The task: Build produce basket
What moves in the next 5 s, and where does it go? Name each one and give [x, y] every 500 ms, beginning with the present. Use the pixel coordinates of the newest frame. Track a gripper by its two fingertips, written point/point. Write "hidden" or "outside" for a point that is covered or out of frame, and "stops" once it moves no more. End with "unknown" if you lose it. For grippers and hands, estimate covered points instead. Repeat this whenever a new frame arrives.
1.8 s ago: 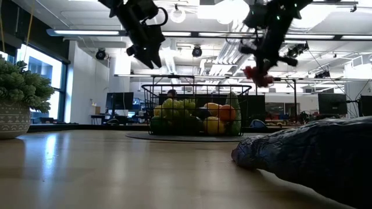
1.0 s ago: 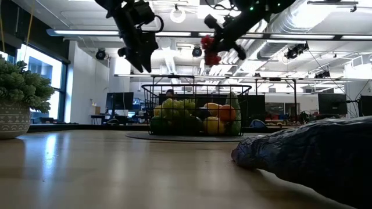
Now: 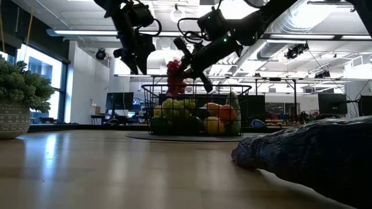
red grape bunch: [175, 79] [171, 81] [170, 84] [174, 81] [177, 94] [178, 99] stops
robot's left gripper: [137, 74]/[144, 74] [137, 74]/[144, 74] [137, 74]/[144, 74] [137, 74]/[144, 74] [138, 74]/[145, 74] [145, 71]/[151, 70] [153, 53]/[157, 50] [158, 44]/[163, 36] [157, 38]/[163, 26] [156, 35]/[163, 24] [156, 33]/[162, 21]
robot's right gripper: [171, 77]/[171, 77] [165, 76]/[168, 81] [165, 75]/[171, 84] [167, 70]/[175, 79] [166, 68]/[176, 80] [184, 57]/[195, 68] [212, 49]/[225, 57] [235, 48]/[247, 55] [286, 44]/[286, 51] [356, 66]/[340, 71] outside/[350, 106]

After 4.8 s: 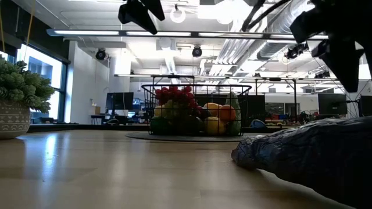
reddish-brown sweet potato: hidden hidden hidden hidden hidden [221, 63] [216, 66] [213, 78] [212, 98] [213, 107] [213, 107]
robot's left gripper: [156, 34]/[163, 21] [156, 33]/[162, 21] [156, 33]/[163, 21] [156, 33]/[163, 21] [156, 32]/[162, 19] [157, 32]/[162, 20] [157, 32]/[161, 20] [163, 28]/[169, 15] [162, 27]/[168, 13] [162, 23]/[167, 7] [153, 16]/outside
robot's right gripper: outside/[355, 92] outside/[354, 126] outside/[366, 148] outside [301, 109]/[301, 112] [228, 72]/[231, 75] [213, 71]/[216, 73] [210, 82]/[214, 84] [209, 92]/[216, 94] [208, 87]/[218, 91] [212, 77]/[221, 82]

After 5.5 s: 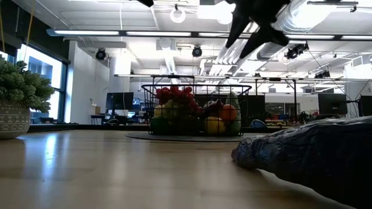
dark purple eggplant: [320, 158] [320, 158] [320, 158] [320, 158] [320, 158] [320, 158] [320, 158] [319, 158] [315, 159] [304, 155] [293, 111]
robot's left gripper: [152, 6]/outside outside outside outside [244, 19]/[203, 1] [290, 31]/[250, 12] [315, 73]/[271, 74] [305, 133]/[271, 155] [290, 166]/[262, 184] [258, 170]/[249, 174] [234, 123]/[230, 122]
robot's right gripper: [227, 49]/[239, 57] [265, 44]/[282, 54] [301, 31]/[327, 41] [329, 26]/[360, 35] [331, 28]/[362, 37] [332, 37]/[364, 45] [338, 38]/[371, 46] [335, 35]/[370, 44] [334, 33]/[368, 42] [342, 29]/outside outside

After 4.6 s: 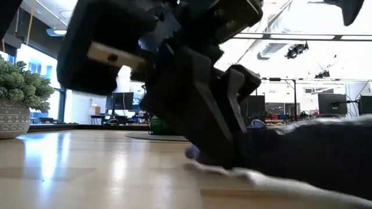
dark purple eggplant: [301, 153] [291, 101] [268, 74] [243, 70] [221, 74] [211, 86] [208, 95] [206, 100] stops
robot's left gripper: [249, 165]/[241, 168] [234, 113]/[230, 113] [235, 91]/[235, 89] [227, 60]/[230, 58] [208, 68]/[212, 66] [211, 88]/[215, 86] [212, 95]/[217, 92] [213, 96]/[223, 91] [212, 83]/[220, 78] [217, 51]/[224, 44] [211, 30]/[218, 22]
robot's right gripper: [353, 25]/outside outside outside outside outside outside outside outside outside outside outside

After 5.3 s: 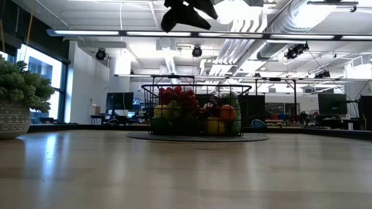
orange carrot: hidden hidden hidden hidden hidden [249, 88] [199, 73] [205, 66] [220, 80] [225, 93] [228, 100]
robot's left gripper: [210, 27]/[217, 19] [209, 23]/[215, 13] [191, 11]/[195, 2] [165, 2]/outside [143, 11]/[143, 0] [121, 15]/[119, 3] [109, 15]/[104, 3] [100, 24]/[94, 14] [95, 35]/[90, 26] [97, 49]/[92, 41] [96, 52]/[90, 44]
robot's right gripper: outside outside outside outside [343, 127]/[343, 127] [220, 78]/[220, 78] [191, 66]/[192, 66] [201, 58]/[201, 58] [215, 73]/[215, 73] [218, 82]/[221, 82] [219, 82]/[229, 82]

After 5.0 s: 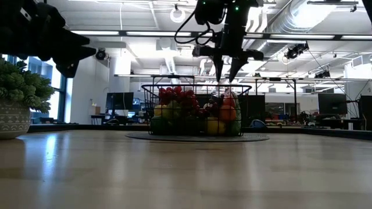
robot's right gripper: [219, 82]/[229, 82] [210, 59]/[219, 60] [225, 38]/[233, 40] [260, 37]/[266, 40] [279, 42]/[283, 48] [282, 45]/[280, 53] [291, 60]/[288, 67] [294, 73]/[293, 79] stops

